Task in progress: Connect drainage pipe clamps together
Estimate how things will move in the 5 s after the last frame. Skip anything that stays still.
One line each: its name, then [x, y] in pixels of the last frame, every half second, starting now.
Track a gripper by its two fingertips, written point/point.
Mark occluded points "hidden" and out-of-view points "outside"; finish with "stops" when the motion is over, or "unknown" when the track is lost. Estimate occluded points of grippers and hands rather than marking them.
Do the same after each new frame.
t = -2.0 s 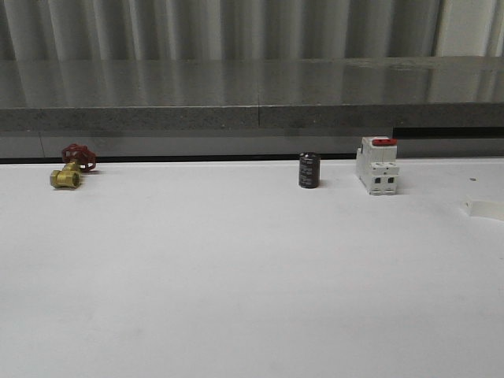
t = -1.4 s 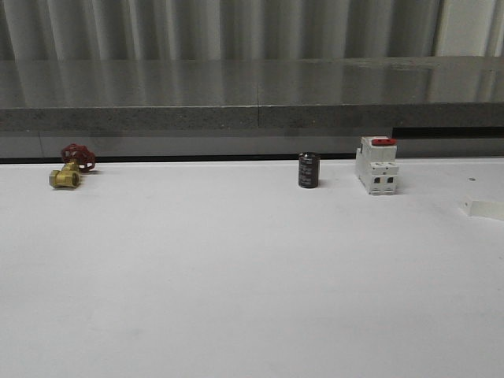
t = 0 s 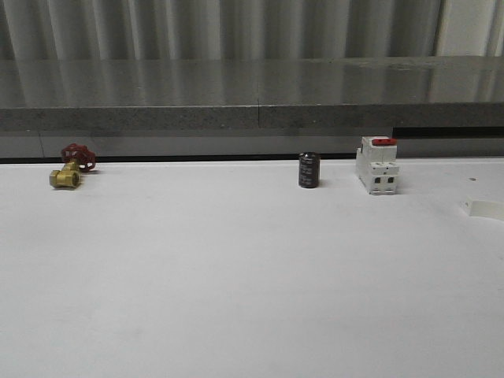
white half-ring pipe clamp: hidden hidden hidden hidden hidden hidden hidden [49, 195] [122, 215] [163, 233] [172, 247]
robot's left gripper: outside outside outside outside outside outside outside [3, 221]/[19, 217] [125, 227]/[140, 224] [135, 245]/[150, 244] [124, 239]/[161, 237]

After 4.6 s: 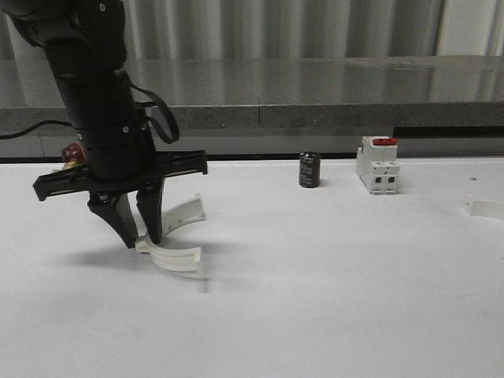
white half-ring pipe clamp: [171, 236] [172, 247] stops
robot's left gripper: [134, 247]/[150, 246] [121, 220]/[157, 220] [77, 70]/[77, 70] outside outside outside outside stops

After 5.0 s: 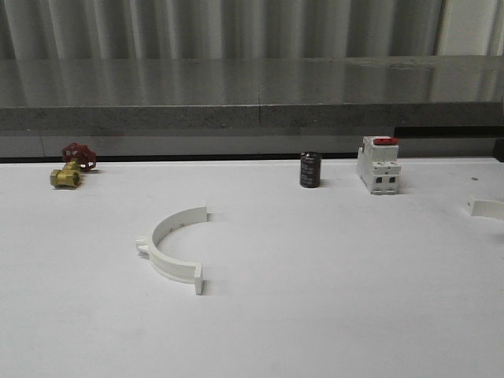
white half-ring pipe clamp: [487, 209] [485, 209] [487, 193] [422, 201] [335, 214] [275, 224] [242, 242] [238, 250] stops
robot's right gripper: outside outside outside [440, 201]/[462, 203] [356, 215]/[376, 216] [283, 222]/[301, 223] [262, 236]/[279, 237] [255, 245]/[278, 247] [253, 207]/[295, 206] [317, 127]/[317, 127] [404, 77]/[404, 77]

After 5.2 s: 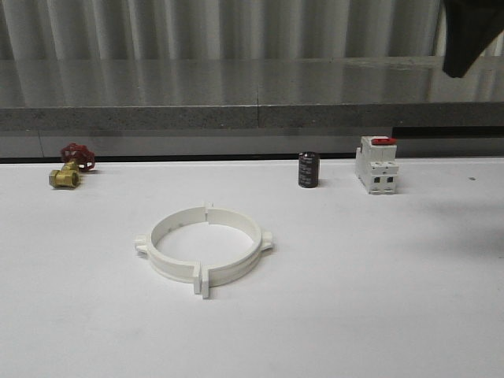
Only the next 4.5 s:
robot's right gripper: [462, 75]/[462, 75] outside outside outside outside outside stops

